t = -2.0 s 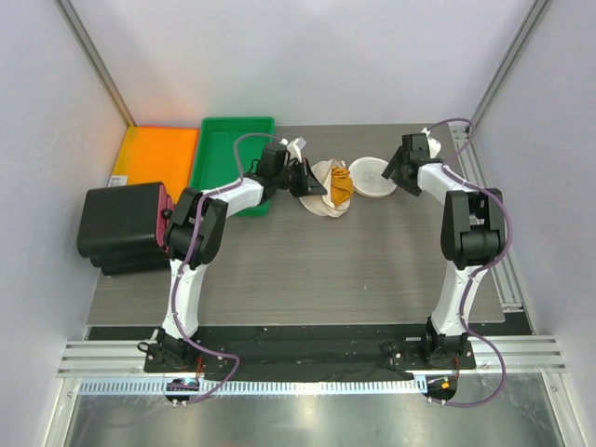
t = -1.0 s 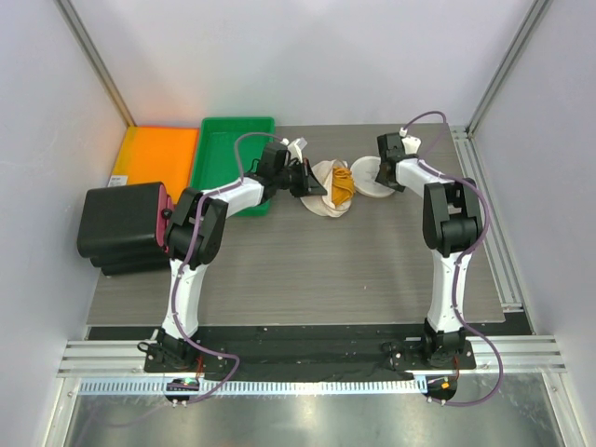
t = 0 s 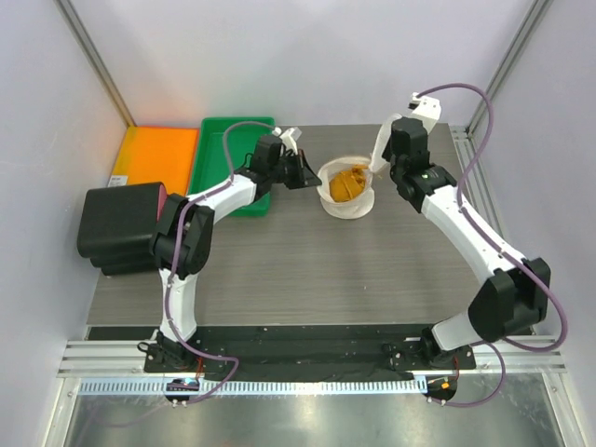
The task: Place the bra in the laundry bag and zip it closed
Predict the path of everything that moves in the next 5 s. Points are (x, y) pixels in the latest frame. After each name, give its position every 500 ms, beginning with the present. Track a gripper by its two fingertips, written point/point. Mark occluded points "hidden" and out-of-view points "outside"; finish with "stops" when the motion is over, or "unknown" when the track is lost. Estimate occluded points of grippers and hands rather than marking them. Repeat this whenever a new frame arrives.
white mesh laundry bag: (353, 178) (340, 182) (331, 186) (332, 186) stops
orange bra: (347, 184) (338, 188) (334, 192) (333, 194) (333, 194) (333, 194) (334, 196) (328, 197) hidden hidden hidden
robot's left gripper: (321, 182)/(321, 182) (320, 169)/(320, 169) (315, 171)/(315, 171) (308, 173)/(308, 173) (308, 174)/(308, 174) (308, 175)/(308, 175) (296, 180)/(303, 179) (301, 167)/(312, 171) (332, 187)/(337, 192) (339, 193)/(345, 202) (347, 198)/(350, 202)
robot's right gripper: (398, 141)/(399, 141) (381, 155)/(382, 155) (336, 163)/(344, 161) (351, 163)/(376, 166) (356, 179)/(371, 191) (352, 176)/(361, 185) (354, 185)/(355, 187) (347, 181)/(348, 182) (350, 182)/(350, 183) (350, 184)/(351, 186) (350, 187)/(351, 189)

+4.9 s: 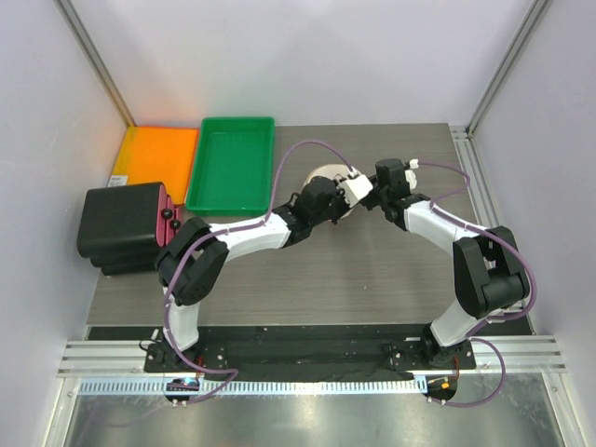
white mesh laundry bag: (332, 191) (333, 190) (339, 185) (345, 183) (346, 191) (341, 192) (340, 193) (343, 191) (350, 189) stops
robot's left gripper: (347, 197)/(351, 203) (346, 196)/(346, 196) (341, 195)/(341, 195) (331, 194)/(336, 200) (337, 188)/(345, 196) (352, 192)/(359, 200) (352, 192)/(353, 193) (350, 194)/(350, 194) (328, 188)/(333, 193) (331, 175)/(350, 180) (327, 186)/(338, 183)
robot's right gripper: (350, 186)/(351, 189) (353, 185)/(354, 187) (356, 176)/(357, 178) (363, 168)/(363, 170) (358, 181)/(359, 183) (355, 184)/(356, 186) (355, 184)/(356, 186) (366, 177)/(367, 179) (367, 167)/(367, 169) (361, 175)/(362, 177) (363, 178)/(363, 180)

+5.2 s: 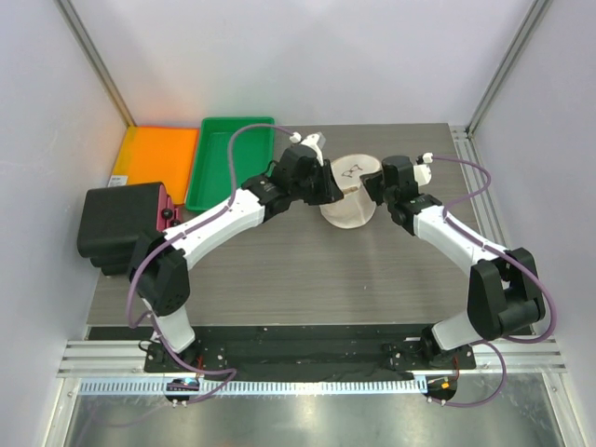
white mesh laundry bag: (350, 191) (350, 191) (347, 191) (345, 192) (343, 189) (343, 184) (341, 191) (344, 192) (347, 190) (339, 192) (333, 202)
robot's left gripper: (337, 195)/(342, 195) (336, 196)/(344, 198) (338, 196)/(344, 199) (337, 201)/(342, 203) (332, 201)/(332, 201) (328, 205)/(328, 205) (335, 209)/(335, 209) (337, 214)/(337, 214) (335, 211)/(335, 212) (323, 217)/(323, 217) (338, 222)/(338, 222)
robot's right gripper: (363, 178)/(364, 180) (362, 179)/(363, 181) (358, 179)/(359, 181) (356, 179)/(357, 181) (355, 179)/(356, 181) (355, 166)/(356, 167) (362, 178)/(375, 192) (337, 194)/(348, 204) (348, 195)/(348, 196) (346, 187)/(350, 190) (361, 199)/(381, 213)

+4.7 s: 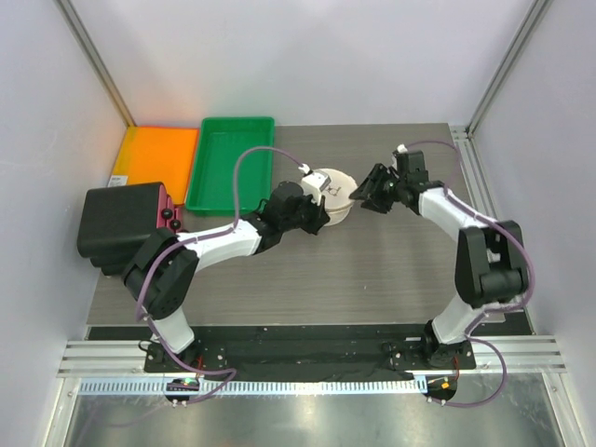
white mesh laundry bag: (330, 197) (336, 206) (342, 211) (345, 200) (338, 198) (339, 210) (355, 214) (356, 214) (364, 212) (366, 207) (326, 210)
robot's left gripper: (329, 218)/(329, 218) (345, 225)/(345, 225) (350, 228)/(350, 228) (337, 214)/(337, 214) (312, 211)/(312, 211) (335, 219)/(335, 219) (335, 219)/(335, 219) (338, 222)/(338, 222) (341, 225)/(341, 225) (339, 220)/(339, 220) (332, 220)/(332, 220)
robot's right gripper: (351, 196)/(361, 204) (348, 210)/(368, 223) (349, 214)/(357, 220) (359, 201)/(359, 202) (360, 194)/(361, 195) (357, 188)/(375, 199) (376, 204)/(397, 219) (354, 228)/(364, 247) (356, 222)/(358, 227) (381, 206)/(381, 207) (332, 183)/(335, 185)

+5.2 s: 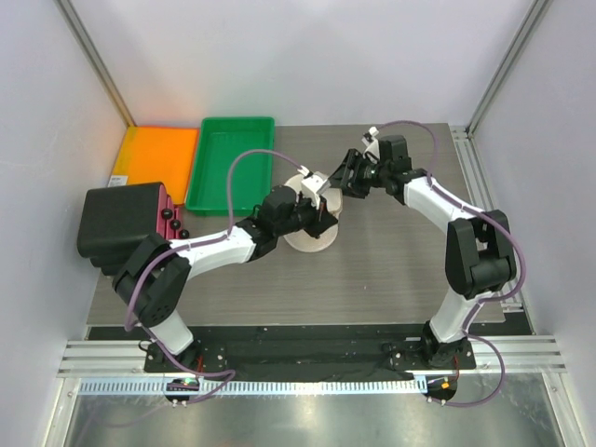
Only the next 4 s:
white mesh laundry bag: (312, 212) (319, 229) (319, 229) (322, 227) (344, 212) (339, 215) (341, 217) (344, 211) (344, 219)
robot's left gripper: (337, 220)/(337, 220) (341, 222)/(341, 222) (342, 223)/(342, 223) (344, 226)/(344, 226) (332, 217)/(332, 217) (310, 209)/(310, 209) (309, 210)/(309, 210) (294, 202)/(308, 208) (304, 222)/(319, 228)
robot's right gripper: (325, 185)/(336, 191) (359, 199)/(377, 214) (348, 209)/(355, 226) (343, 213)/(344, 219) (367, 204)/(367, 205) (361, 206)/(361, 207) (361, 209)/(361, 210) (358, 191)/(360, 195) (366, 218)/(393, 229)

